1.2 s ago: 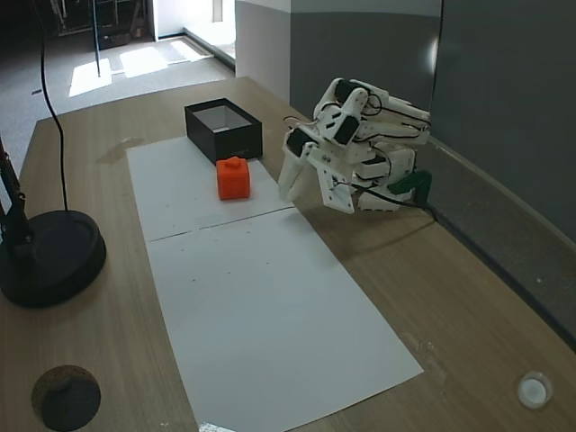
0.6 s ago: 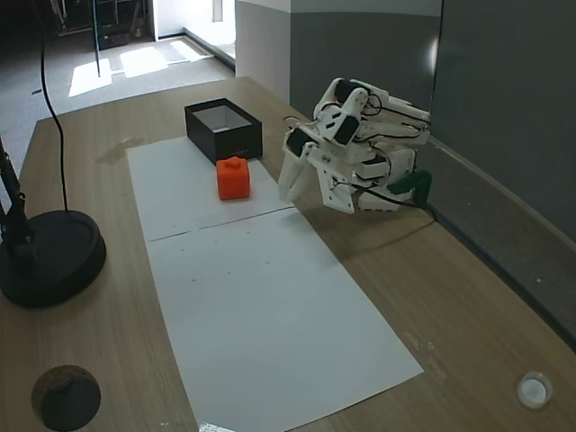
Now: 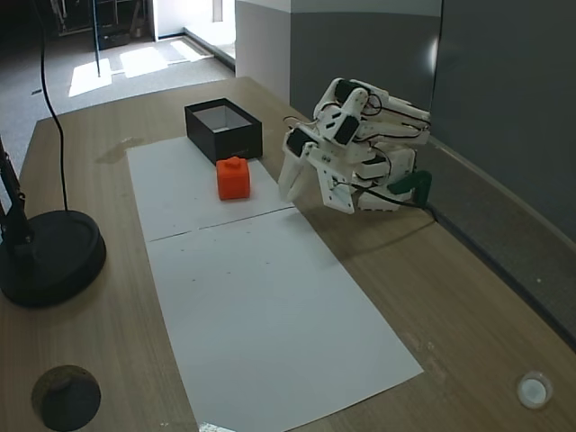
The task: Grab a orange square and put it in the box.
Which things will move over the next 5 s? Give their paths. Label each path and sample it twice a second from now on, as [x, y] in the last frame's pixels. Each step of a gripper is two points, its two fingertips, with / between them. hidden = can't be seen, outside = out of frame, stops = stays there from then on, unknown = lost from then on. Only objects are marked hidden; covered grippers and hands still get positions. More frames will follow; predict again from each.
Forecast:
orange cube: [233, 179] [233, 179] [233, 179] [233, 179] [233, 179] [233, 179] [233, 179] [225, 151] [215, 117] [219, 116] [222, 116]
white robot gripper: [282, 197]/[288, 202] [282, 197]/[288, 202] [262, 167]/[279, 179] [240, 134]/[270, 154] [221, 123]/[260, 144] [208, 156]/[248, 163] [207, 168]/[244, 176] [205, 145]/[236, 152] [201, 115]/[227, 120] [204, 114]/[230, 118] [207, 112]/[233, 116]

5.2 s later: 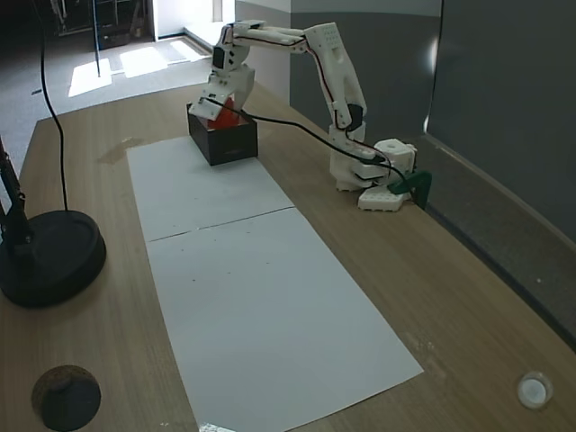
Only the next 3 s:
orange cube: [223, 115] [221, 127] [220, 132] stops
white robot gripper: [208, 112]/[235, 115] [198, 88]/[222, 94] [236, 77]/[248, 84] [285, 74]/[289, 81] [294, 95]/[297, 102] [286, 133]/[290, 139] [277, 171]/[282, 177]

